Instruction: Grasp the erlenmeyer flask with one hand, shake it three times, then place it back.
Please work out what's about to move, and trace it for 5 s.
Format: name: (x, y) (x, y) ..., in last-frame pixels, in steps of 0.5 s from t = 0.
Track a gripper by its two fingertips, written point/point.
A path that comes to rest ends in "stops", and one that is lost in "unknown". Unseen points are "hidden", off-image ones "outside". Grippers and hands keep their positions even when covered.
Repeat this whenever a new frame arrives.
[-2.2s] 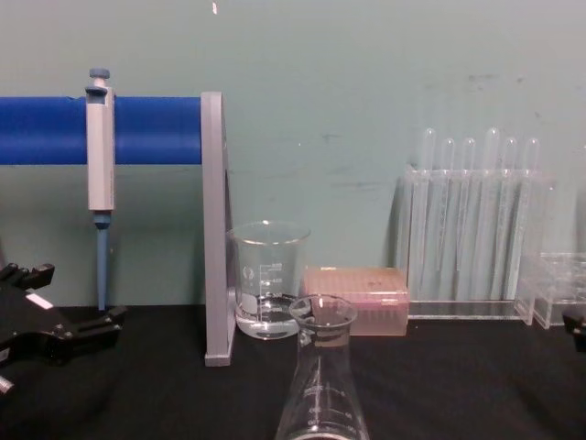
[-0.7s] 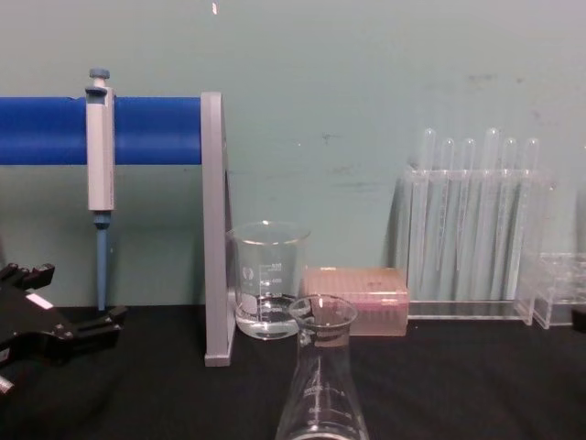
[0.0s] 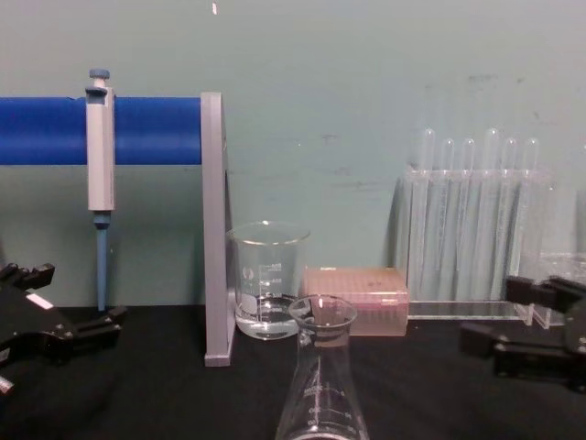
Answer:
robot's right gripper: (468, 332)/(511, 285) (395, 354)/(429, 303) (352, 365)/(383, 314) (323, 368)/(353, 317) (297, 361)/(328, 310) (288, 368)/(319, 315) (290, 361)/(323, 309) (290, 361)/(322, 309) (289, 361)/(322, 309) (293, 351)/(315, 317) (298, 345)/(313, 322)

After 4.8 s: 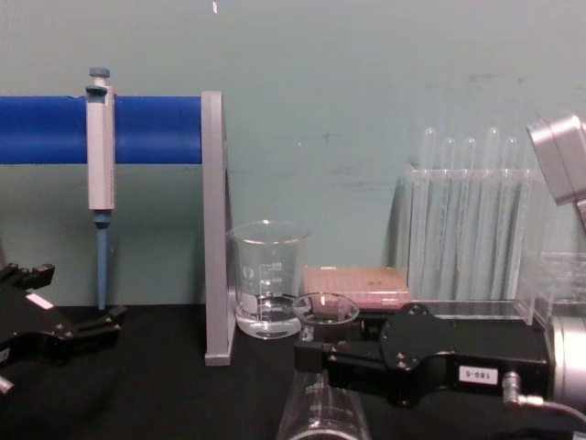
glass erlenmeyer flask: (324, 396) (322, 397) (342, 303) (372, 247) (408, 218) (392, 211) (299, 236) (299, 247) (439, 237) (495, 234) (399, 248)
robot's right gripper: (298, 345)/(312, 322) (297, 346)/(312, 322) (316, 247)/(334, 232) (367, 131)/(392, 122) (421, 124)/(451, 117) (401, 133)/(431, 126) (270, 155)/(300, 143) (231, 167)/(262, 153) (397, 151)/(429, 139) (517, 162)/(554, 152) (385, 174)/(417, 161)

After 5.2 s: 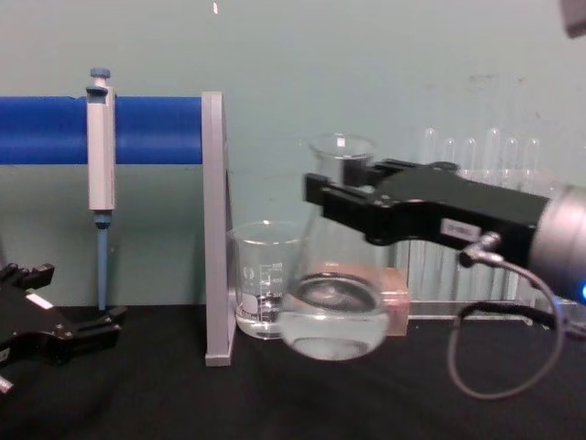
glass erlenmeyer flask: (335, 256) (297, 258) (377, 241) (423, 233) (411, 238) (383, 246) (309, 265) (302, 271) (302, 277) (308, 303) (319, 343)
robot's right gripper: (313, 181)/(344, 166) (256, 185)/(287, 168) (340, 168)/(371, 154) (476, 165)/(509, 154) (476, 167)/(509, 157) (364, 172)/(394, 160) (284, 188)/(312, 174) (279, 193)/(307, 178) (278, 198)/(305, 183) (280, 220)/(306, 204) (291, 270)/(316, 253)

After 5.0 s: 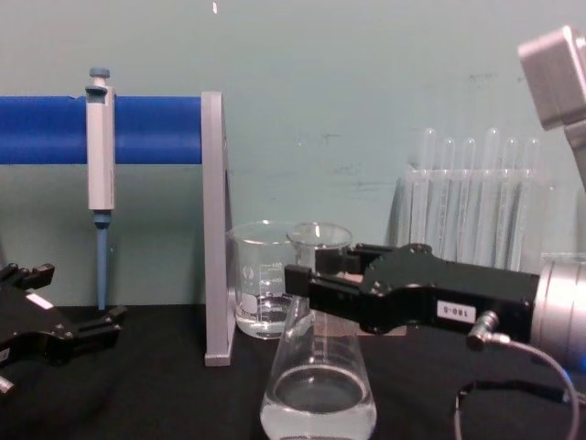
glass erlenmeyer flask: (319, 343) (323, 367) (326, 386) (326, 391) stops
robot's right gripper: (291, 270)/(316, 253) (296, 298)/(320, 280) (298, 325)/(321, 305) (298, 334)/(321, 315) (297, 335)/(321, 316) (298, 335)/(321, 316) (298, 335)/(321, 316) (291, 341)/(326, 313) (284, 348)/(335, 307) (284, 348)/(335, 307) (290, 360)/(340, 317)

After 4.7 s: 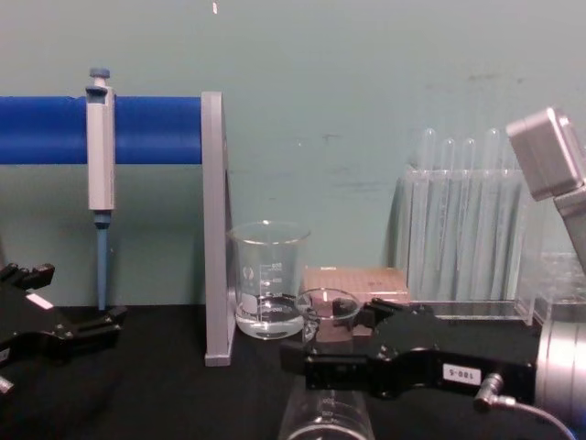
robot's right gripper: (284, 349)/(335, 307) (301, 368)/(349, 324) (374, 386)/(419, 341) (458, 316)/(513, 289) (445, 269)/(512, 250) (446, 305)/(516, 287) (451, 327)/(521, 310) stops

